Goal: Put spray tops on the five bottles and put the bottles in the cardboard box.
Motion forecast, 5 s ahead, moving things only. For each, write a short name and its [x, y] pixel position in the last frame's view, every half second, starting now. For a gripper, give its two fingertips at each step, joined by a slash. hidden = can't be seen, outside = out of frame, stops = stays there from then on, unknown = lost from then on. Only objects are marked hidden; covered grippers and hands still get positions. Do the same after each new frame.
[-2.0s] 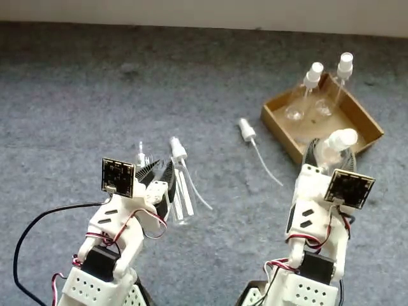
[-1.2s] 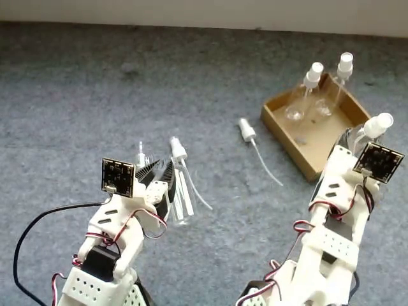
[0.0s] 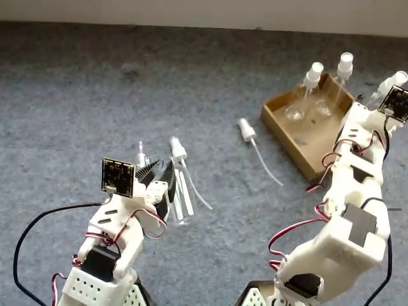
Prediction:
clear bottle with white spray top: [379, 102] [372, 102] [369, 102] [368, 103] [367, 105] [364, 104] [365, 103] [366, 107] [366, 111] stops
right gripper: [361, 95]/[389, 107] [356, 95]/[383, 106] [353, 95]/[380, 106] [353, 96]/[379, 107] [352, 96]/[378, 108] [350, 96]/[376, 107] [351, 95]/[379, 106] [355, 93]/[383, 105] [360, 90]/[387, 105] [364, 87]/[391, 104] [359, 94]/[388, 109]

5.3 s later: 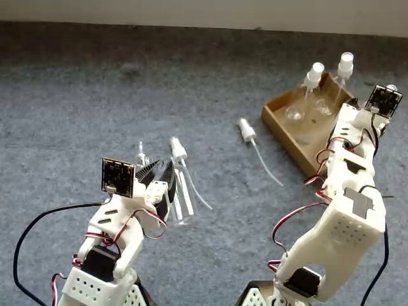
left gripper: [160, 160]/[172, 159] [160, 160]/[172, 159] [160, 160]/[172, 159] [160, 160]/[172, 159] [160, 160]/[172, 159] [160, 160]/[172, 159] [155, 158]/[167, 157] [129, 150]/[141, 147] [123, 147]/[135, 145] [117, 148]/[129, 146] [103, 152]/[115, 149]
right gripper: [356, 98]/[386, 112] [359, 96]/[390, 110] [366, 88]/[397, 103] [367, 88]/[400, 104] [369, 89]/[403, 104] [377, 80]/[407, 96] [378, 73]/[401, 86] [331, 78]/[362, 74] [247, 139]/[276, 133] [210, 167]/[237, 156] [185, 172]/[211, 160]

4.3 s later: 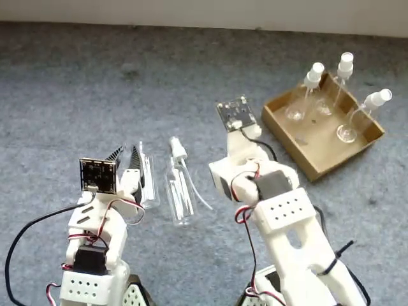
clear plastic bottle: [180, 193] [180, 193] [180, 193] [180, 193] [180, 193] [180, 193] [180, 193] [183, 198] [186, 206] [210, 193] [238, 182]
left gripper: [122, 146]/[135, 145] [108, 150]/[121, 148] [94, 154]/[107, 151] [89, 156]/[101, 152] stops
right gripper: [220, 164]/[247, 155] [195, 170]/[221, 158] [169, 175]/[195, 162] [161, 179]/[186, 167] [162, 182]/[187, 172] [163, 185]/[189, 175] [165, 188]/[190, 178] [166, 192]/[191, 184] [167, 197]/[193, 189] [191, 180]/[217, 170] [218, 168]/[245, 155]

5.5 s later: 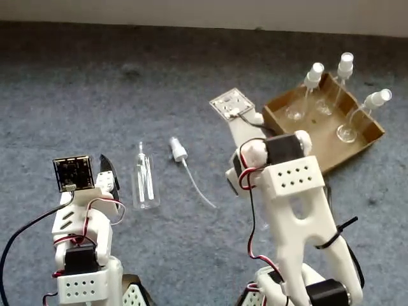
clear plastic bottle: [258, 203] [263, 229] [265, 232] [263, 228] [265, 226] [268, 227] [270, 234] [269, 233] [271, 225] hidden [258, 167]
left gripper: [89, 157]/[101, 154] [89, 157]/[101, 154] [89, 157]/[101, 154] [89, 157]/[101, 154] [89, 157]/[101, 154] [89, 157]/[101, 154] [89, 157]/[101, 154] [89, 157]/[101, 154] [89, 157]/[102, 155] [92, 161]/[105, 159] [106, 167]/[118, 167]
right gripper: [241, 193]/[269, 180] [246, 221]/[271, 207] [247, 225]/[272, 211] [245, 222]/[270, 209] [246, 222]/[271, 209] [249, 224]/[274, 211] [251, 230]/[276, 217] [250, 229]/[276, 216] [249, 216]/[276, 204] [244, 180]/[275, 171] [239, 166]/[271, 159]

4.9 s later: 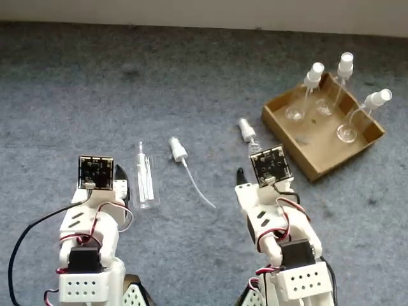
clear plastic bottle: [259, 168] [256, 160] [253, 158] stops
left gripper: [105, 165]/[117, 164] [110, 179]/[122, 180] [105, 176]/[118, 177] [132, 164]/[144, 168] [144, 149]/[156, 153] [151, 133]/[163, 137] [164, 137]/[178, 139] [169, 142]/[193, 145] [166, 144]/[196, 147] [165, 147]/[194, 150] [172, 153]/[187, 156]
right gripper: [240, 168]/[271, 161] [237, 154]/[269, 146] [236, 151]/[268, 144] stops

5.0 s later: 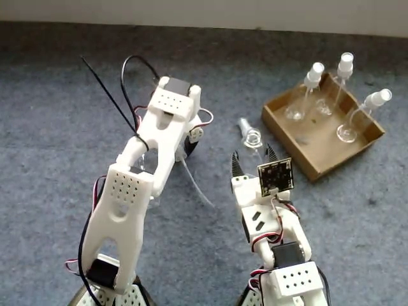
clear plastic bottle: [253, 157] [245, 160] [232, 162] [212, 157] [209, 161] [210, 166] stops
white spray top with tube: [184, 163] [178, 153] [166, 145] [144, 123] [175, 109] [200, 99] [196, 100] [190, 108] [189, 111] [195, 126] [204, 140]
left gripper: [172, 153]/[187, 156] [167, 137]/[183, 139] [156, 124]/[174, 125] [132, 109]/[154, 109] [164, 93]/[189, 98] [189, 81]/[216, 90] [182, 83]/[210, 90] [174, 93]/[202, 98] [173, 96]/[201, 101] [182, 112]/[208, 118] [194, 128]/[216, 136]
right gripper: [235, 150]/[267, 143] [228, 152]/[259, 143] [215, 155]/[245, 142] [194, 152]/[224, 135] [192, 157]/[220, 139] [192, 161]/[220, 143] [192, 161]/[220, 143] [192, 161]/[220, 144] [192, 163]/[220, 145] stops

